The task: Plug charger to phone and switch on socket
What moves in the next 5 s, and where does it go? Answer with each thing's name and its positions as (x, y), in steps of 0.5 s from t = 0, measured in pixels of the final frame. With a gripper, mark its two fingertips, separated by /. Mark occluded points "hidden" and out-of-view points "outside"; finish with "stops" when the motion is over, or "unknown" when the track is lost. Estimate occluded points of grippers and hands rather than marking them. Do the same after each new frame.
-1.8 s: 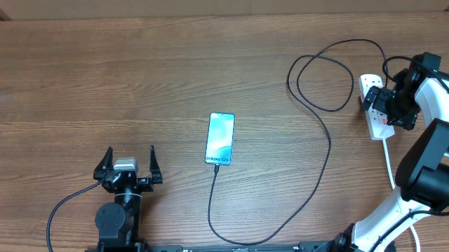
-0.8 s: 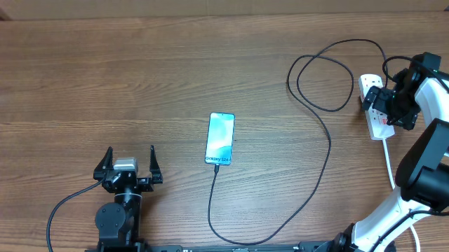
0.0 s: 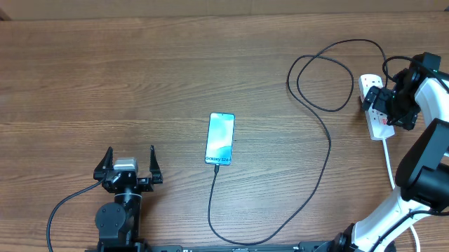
robot's right gripper: (363, 107)/(393, 122) (363, 107)/(393, 122) (375, 100)/(405, 115) (404, 75)/(442, 92) (405, 64)/outside (388, 65)/(438, 75) (374, 63)/(419, 71) (360, 63)/(405, 69) (330, 67)/(373, 66) (326, 67)/(368, 67) (321, 68)/(362, 68)

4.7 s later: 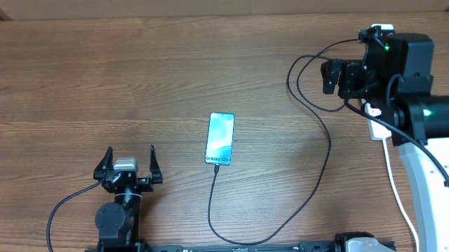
robot's right gripper: (324, 68)/(365, 67) (316, 69)/(357, 68) (314, 73)/(354, 71) (311, 84)/(349, 82) (308, 98)/(345, 97) (307, 101)/(344, 99) (304, 127)/(338, 126) (306, 125)/(342, 123) (309, 132)/(345, 130) (308, 146)/(344, 145) (309, 146)/(344, 144)

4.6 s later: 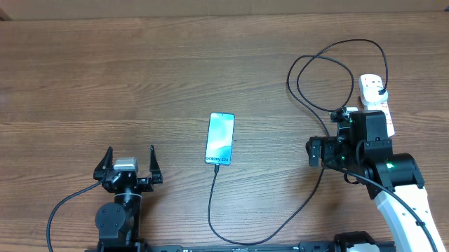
robot's right gripper: (308, 146)/(344, 144) (309, 146)/(345, 144) (304, 130)/(340, 127) (297, 131)/(330, 127) (297, 122)/(331, 115) (302, 131)/(338, 121) (302, 136)/(337, 125) (299, 149)/(332, 140) (305, 147)/(341, 138) stops

